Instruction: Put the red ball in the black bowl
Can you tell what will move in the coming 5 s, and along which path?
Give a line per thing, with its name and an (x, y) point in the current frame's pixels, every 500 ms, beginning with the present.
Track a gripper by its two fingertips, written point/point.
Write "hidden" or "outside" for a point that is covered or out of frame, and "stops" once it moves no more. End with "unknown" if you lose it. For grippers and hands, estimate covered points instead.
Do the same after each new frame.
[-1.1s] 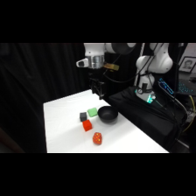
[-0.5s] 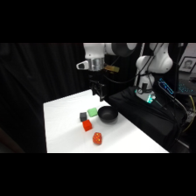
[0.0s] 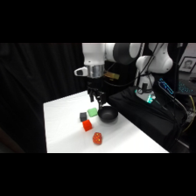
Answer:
red dotted ball: (97, 138) (97, 138) (97, 138) (97, 138) (97, 138) (97, 139) (96, 138) (94, 134) (96, 124) (99, 114) (103, 106)
black robot gripper: (92, 101)/(100, 109) (89, 111)/(97, 119) (90, 120)/(98, 130) (92, 127)/(100, 137) (95, 133)/(103, 143) (95, 136)/(102, 145) (95, 137)/(98, 142) (93, 133)/(96, 137) (95, 122)/(98, 126) (98, 112)/(101, 116) (101, 104)/(104, 107)

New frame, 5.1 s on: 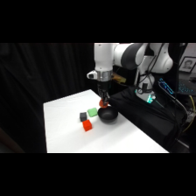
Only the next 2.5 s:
red dotted ball: (104, 104) (106, 103) (107, 105) (107, 108) (107, 112) (107, 114)
black robot gripper: (102, 102)/(105, 105) (105, 101)/(107, 104) (105, 104)/(108, 107) (106, 106)/(108, 109) (105, 104)/(109, 109) (105, 103)/(109, 109)

